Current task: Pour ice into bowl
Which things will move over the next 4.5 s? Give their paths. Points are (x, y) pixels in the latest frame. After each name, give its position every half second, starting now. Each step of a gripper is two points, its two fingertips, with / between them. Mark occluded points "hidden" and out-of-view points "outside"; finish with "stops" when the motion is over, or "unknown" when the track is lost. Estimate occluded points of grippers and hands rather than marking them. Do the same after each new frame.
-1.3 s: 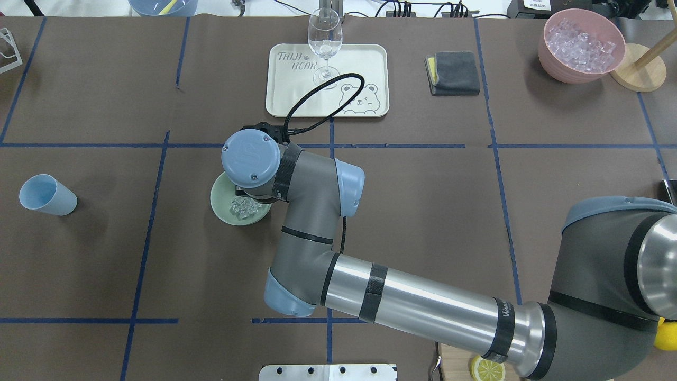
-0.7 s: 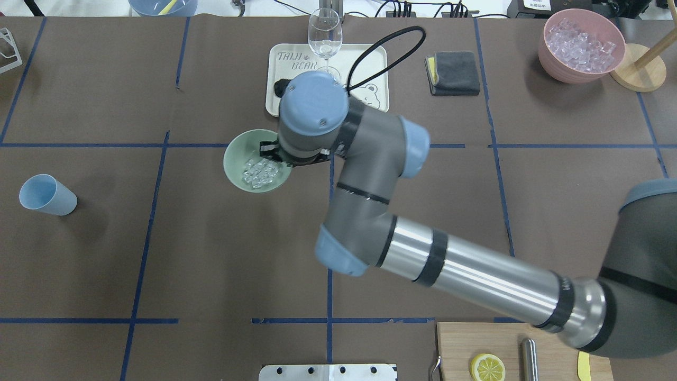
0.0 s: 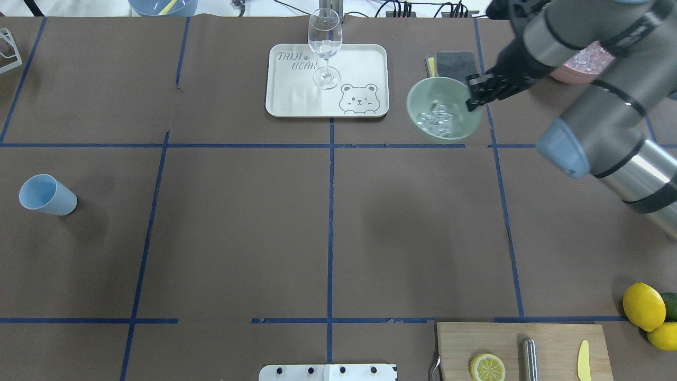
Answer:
green bowl with ice: (444, 110) (569, 142) (600, 175) (577, 183) (570, 187) (565, 189) stops
robot's right gripper: (471, 108)/(473, 108) (589, 137)/(591, 136) (617, 168)/(618, 168) (594, 178)/(596, 177) (577, 183)/(584, 181) (595, 159)/(625, 153) outside outside outside outside

